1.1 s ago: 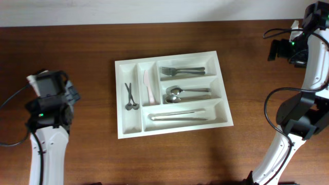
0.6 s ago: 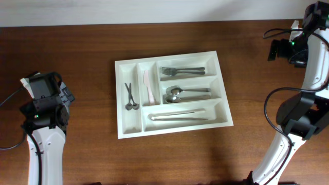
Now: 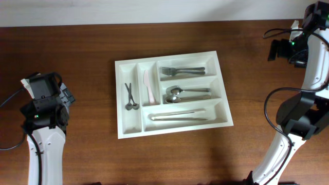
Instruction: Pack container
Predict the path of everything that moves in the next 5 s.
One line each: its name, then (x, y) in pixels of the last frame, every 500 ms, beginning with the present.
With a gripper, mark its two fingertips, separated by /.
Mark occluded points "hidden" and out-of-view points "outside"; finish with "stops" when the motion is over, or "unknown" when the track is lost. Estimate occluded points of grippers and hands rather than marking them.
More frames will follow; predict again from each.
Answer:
robot's left gripper: (31, 110)/(58, 93) (38, 93)/(64, 74) (56, 123)/(80, 107) (66, 128)/(90, 115) (70, 131)/(94, 119) (77, 124)/(105, 120) (81, 123)/(109, 121) stops
robot's right gripper: (269, 59)/(294, 64) (269, 59)/(294, 64) (269, 59)/(294, 64) (269, 59)/(294, 64) (269, 59)/(294, 64) (269, 59)/(294, 64) (269, 59)/(294, 64) (269, 59)/(294, 64) (269, 59)/(294, 64) (281, 38)/(310, 45) (257, 71)/(287, 72)

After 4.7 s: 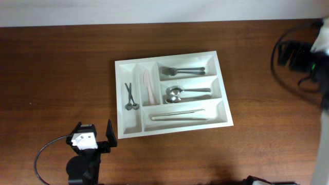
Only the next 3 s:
robot's right gripper: (281, 42)/(311, 47) (246, 74)/(277, 70) (235, 95)/(265, 90) (232, 110)/(260, 106) (228, 118)/(254, 115) stops

